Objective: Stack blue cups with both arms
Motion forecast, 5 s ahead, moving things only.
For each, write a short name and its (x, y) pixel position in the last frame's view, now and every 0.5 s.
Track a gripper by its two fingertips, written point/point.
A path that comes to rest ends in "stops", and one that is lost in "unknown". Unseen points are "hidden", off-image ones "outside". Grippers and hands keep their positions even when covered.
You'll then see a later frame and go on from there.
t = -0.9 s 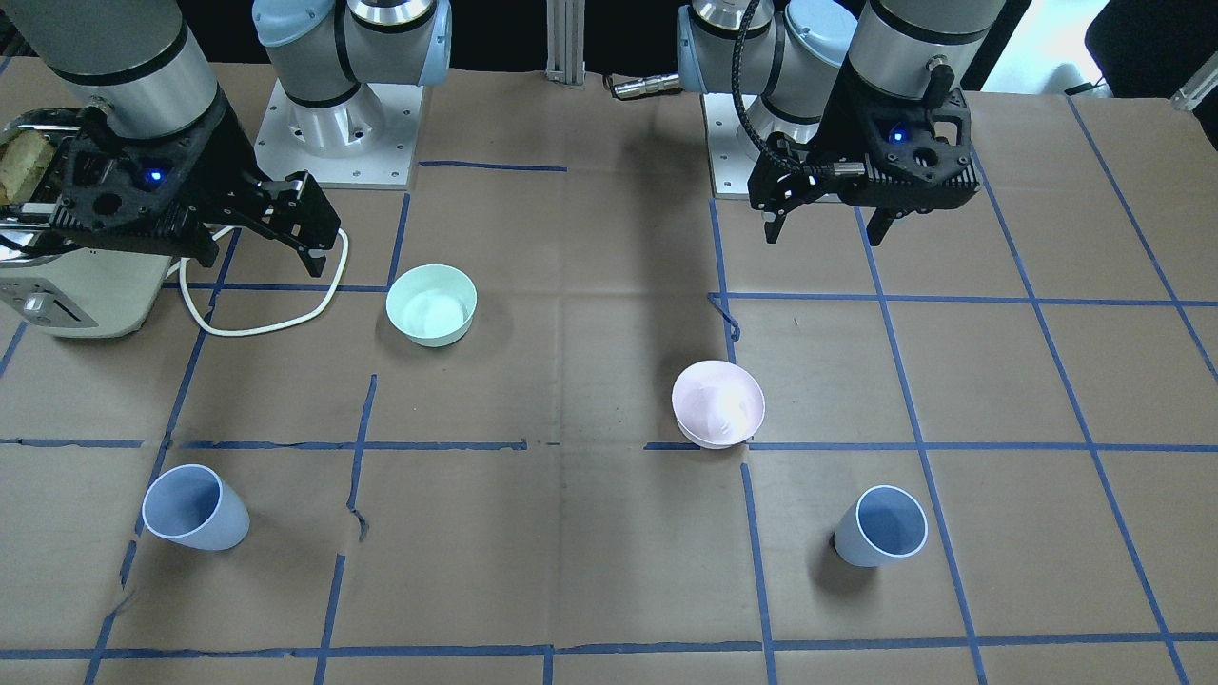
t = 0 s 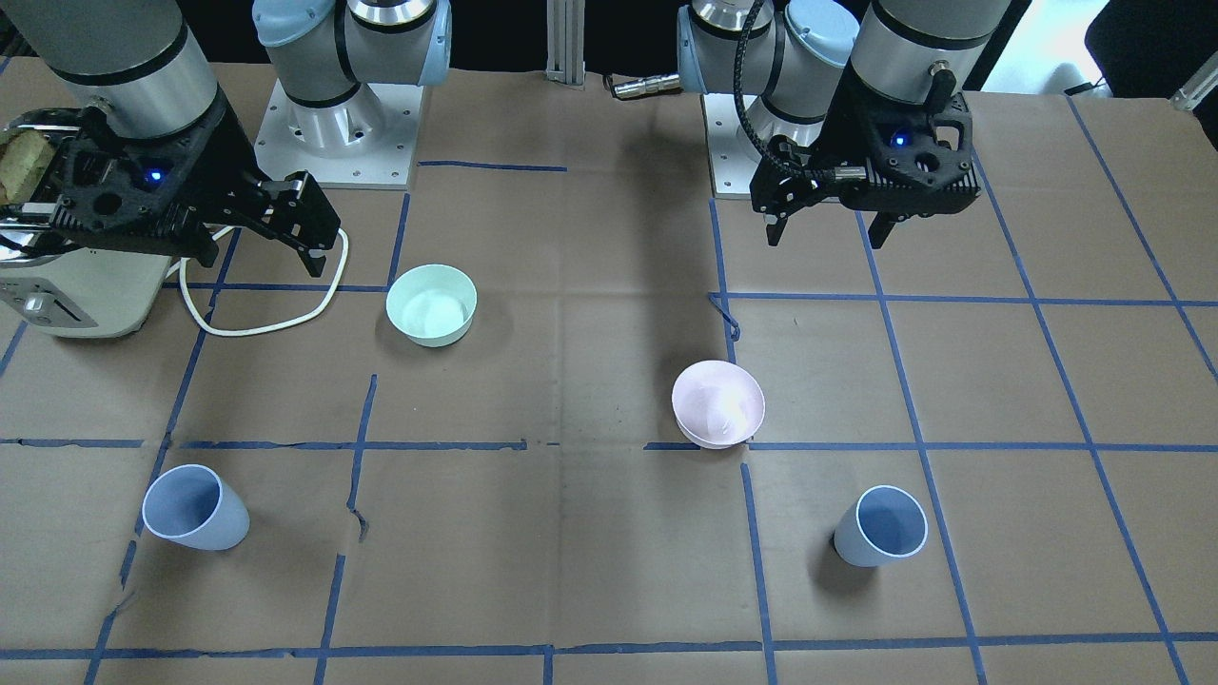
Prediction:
blue cup: (196, 508) (196, 508) (196, 508) (196, 508) (196, 508) (196, 508) (196, 508) (198, 508) (197, 494) (158, 417) (159, 360)
blue cup: (881, 527) (881, 527) (881, 527) (881, 527) (881, 527) (881, 527) (881, 527) (881, 527) hidden (587, 530) (563, 509)
robot's left gripper: (865, 245)/(773, 241) (856, 261)/(767, 242) (888, 352)/(798, 325) (901, 469)/(814, 445) (889, 513)/(810, 493) (863, 524)/(808, 510) (842, 527)/(830, 524) (789, 533)/(785, 533) (630, 550)/(626, 549) (551, 523)/(547, 522) (534, 501)/(530, 500)
robot's right gripper: (320, 271)/(222, 262) (318, 274)/(219, 265) (294, 293)/(190, 291) (152, 388)/(50, 381) (79, 464)/outside (139, 513)/(52, 508) (193, 508)/(114, 504) (197, 507)/(161, 505) (153, 492)/(149, 492) (121, 399)/(117, 399) (125, 358)/(120, 358)

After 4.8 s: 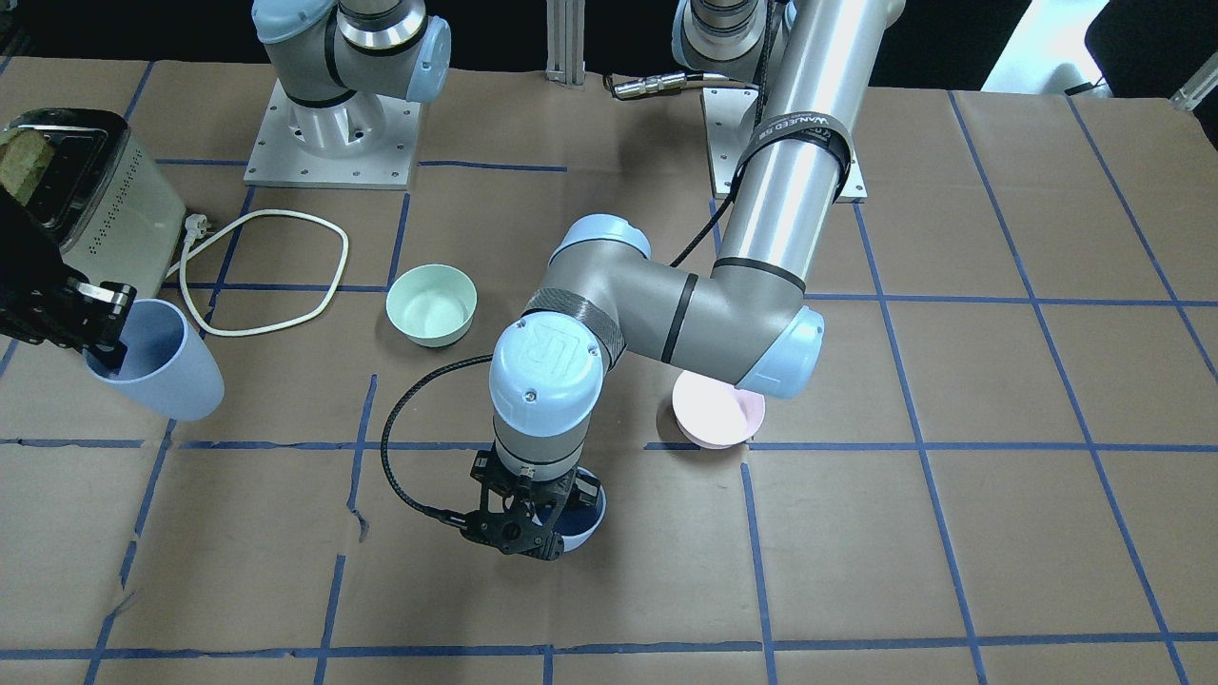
blue cup: (158, 360) (161, 361) (163, 361) (282, 395) (418, 434) (550, 472) (556, 484) stops
robot's left gripper: (540, 509)/(536, 508) (551, 500)/(516, 491) (629, 452)/(543, 435) (760, 359)/(665, 348) (819, 281)/(729, 273) (856, 270)/(765, 270) stops
robot's right gripper: (122, 363)/(117, 363) (128, 358)/(123, 358) (128, 363)/(123, 363) (219, 371)/(214, 371) (392, 415)/(387, 414) (510, 462)/(506, 461) (526, 479)/(522, 478) (526, 480)/(522, 479) (529, 508)/(480, 499) (456, 460)/(357, 446) (351, 320)/(252, 310)

